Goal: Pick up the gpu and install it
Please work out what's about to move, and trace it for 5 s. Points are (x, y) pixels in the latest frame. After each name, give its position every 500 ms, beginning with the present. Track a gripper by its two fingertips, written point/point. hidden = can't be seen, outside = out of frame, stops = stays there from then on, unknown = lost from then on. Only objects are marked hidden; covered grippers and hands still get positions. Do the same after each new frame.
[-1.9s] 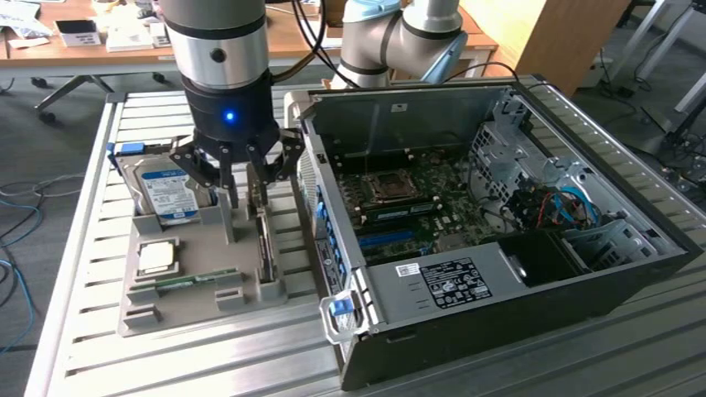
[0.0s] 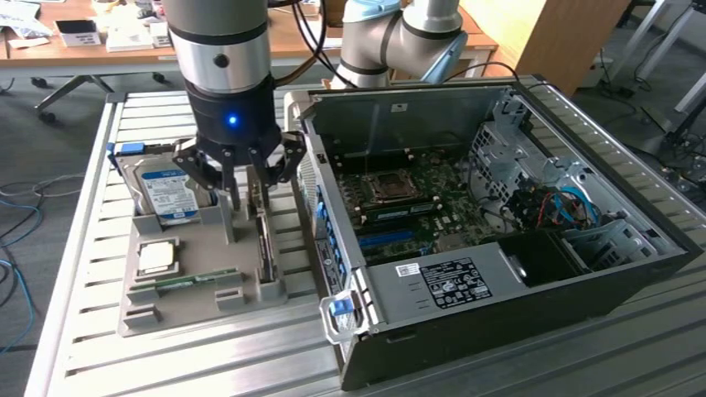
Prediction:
gripper: (266, 203)/(239, 206) (266, 206)/(240, 209) (266, 206)/(240, 209) (269, 205)/(243, 208) (270, 212)/(244, 214) (271, 212)/(246, 215) (272, 215)/(247, 218) (273, 218)/(248, 221) (273, 221)/(248, 224) (274, 225)/(249, 228) (274, 227)/(249, 230)

